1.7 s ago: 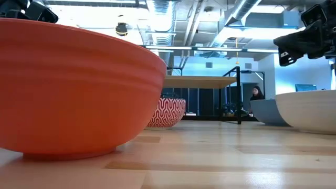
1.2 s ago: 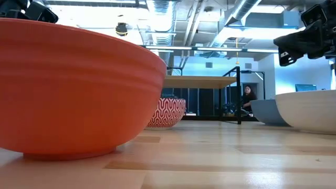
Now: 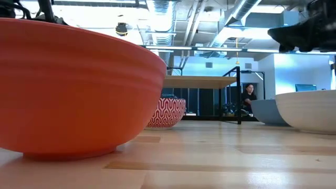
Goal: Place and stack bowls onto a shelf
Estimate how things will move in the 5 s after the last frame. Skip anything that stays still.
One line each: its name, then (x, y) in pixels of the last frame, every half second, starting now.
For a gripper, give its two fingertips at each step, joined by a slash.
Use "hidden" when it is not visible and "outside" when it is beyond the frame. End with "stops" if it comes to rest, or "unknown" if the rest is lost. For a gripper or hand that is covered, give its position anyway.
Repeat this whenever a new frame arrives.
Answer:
robot's left gripper: (95, 31)/(95, 31) (85, 41)/(91, 35) (79, 65)/(87, 64) (60, 83)/(69, 84) (56, 93)/(65, 94) (59, 94)/(65, 94) (43, 105)/(51, 106) (52, 104)/(53, 104) (59, 83)/(59, 83) (84, 46)/(84, 46) (118, 23)/(118, 23)
robot's right gripper: (267, 33)/(266, 34) (252, 50)/(252, 52) (243, 30)/(243, 33) (222, 22)/(222, 26) (210, 28)/(212, 42) (211, 31)/(214, 44) (214, 34)/(217, 47) (213, 34)/(216, 47) (210, 29)/(213, 40) (181, 11)/(185, 21) outside

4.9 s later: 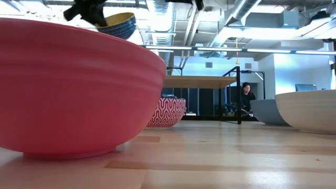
blue patterned bowl with yellow interior: (117, 27) (139, 24) (142, 23) (144, 21) (141, 29) hidden hidden hidden hidden hidden hidden
robot's left gripper: (112, 24)/(112, 24) (135, 18)/(135, 18) (137, 14)/(138, 14) (140, 14)/(140, 14) (134, 25)/(134, 25) (129, 44)/(130, 44) (134, 62)/(135, 62) (133, 63)/(136, 63) (132, 58)/(137, 57) (120, 29)/(126, 28) (82, 30)/(89, 26)
robot's right gripper: outside (156, 9)/(161, 12) (159, 17)/(164, 19) (164, 15)/(168, 21) (169, 20)/(174, 26) (187, 8)/(192, 16) (201, 13)/(207, 21) (201, 9)/(207, 17) (203, 9)/(208, 18) (210, 26)/(214, 33) (197, 9)/(200, 21)

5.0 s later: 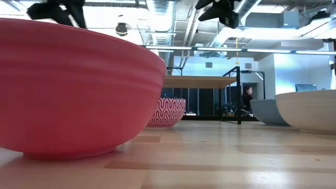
grey patterned bowl: hidden hidden hidden hidden hidden hidden hidden hidden hidden (96, 31) (126, 38)
robot's left gripper: (82, 30)/(89, 26) (47, 62)/(53, 59) (41, 70)/(46, 67) (28, 83)/(36, 82) (39, 91)/(45, 89) (44, 88)/(49, 88) (40, 102)/(40, 102) (61, 65)/(61, 65) (89, 29)/(89, 29) (100, 17)/(100, 17) (131, 32)/(131, 32)
robot's right gripper: (197, 9)/(200, 21) (184, 20)/(190, 32) (177, 21)/(185, 35) (177, 23)/(186, 36) (178, 26)/(187, 40) (180, 26)/(188, 40) (187, 24)/(194, 38) (199, 10)/(204, 23) (207, 18)/(212, 29) (204, 17)/(210, 28) (205, 14)/(211, 25)

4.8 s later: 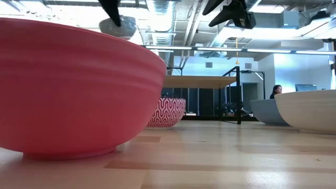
grey patterned bowl: (118, 29) (137, 51) hidden hidden hidden hidden hidden hidden hidden hidden hidden
robot's left gripper: (123, 22)/(123, 22) (139, 45)/(139, 45) (140, 52)/(140, 52) (142, 51)/(142, 51) (140, 51)/(140, 51) (148, 45)/(149, 45) (147, 43)/(148, 43) (135, 26)/(140, 24) (75, 17)/(81, 10) outside outside
robot's right gripper: (205, 14)/(211, 26) (205, 13)/(211, 25) (205, 14)/(211, 25) (205, 13)/(211, 25) (206, 13)/(212, 25) (208, 14)/(214, 26) (212, 13)/(217, 24) (215, 15)/(218, 27) (177, 3)/(181, 20) outside/(134, 6) outside

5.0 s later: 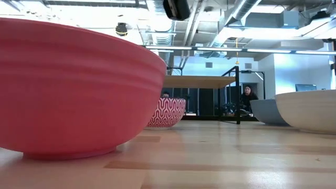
robot's left gripper: outside outside outside outside outside outside outside outside/(0, 62) outside outside outside
robot's right gripper: outside outside/(120, 5) outside/(120, 6) outside outside/(131, 4) outside/(129, 18) (129, 21)/(140, 37) (137, 31)/(144, 45) (148, 18)/(152, 34) outside/(139, 4) outside/(142, 1)

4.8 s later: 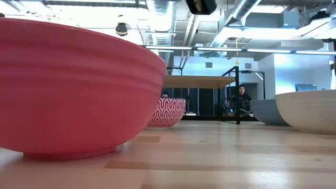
orange patterned bowl: hidden hidden hidden hidden (58, 39) (66, 37) (81, 34) (88, 29) (98, 15) (118, 0) (125, 17)
robot's left gripper: outside outside outside outside (36, 52)/(36, 52) (69, 23)/(69, 23) (72, 23)/(72, 23) (86, 20)/(86, 20) (93, 11)/(93, 11) outside (120, 7)/(120, 7)
robot's right gripper: outside outside/(139, 3) outside outside outside/(127, 9) outside outside outside outside outside outside/(175, 12)

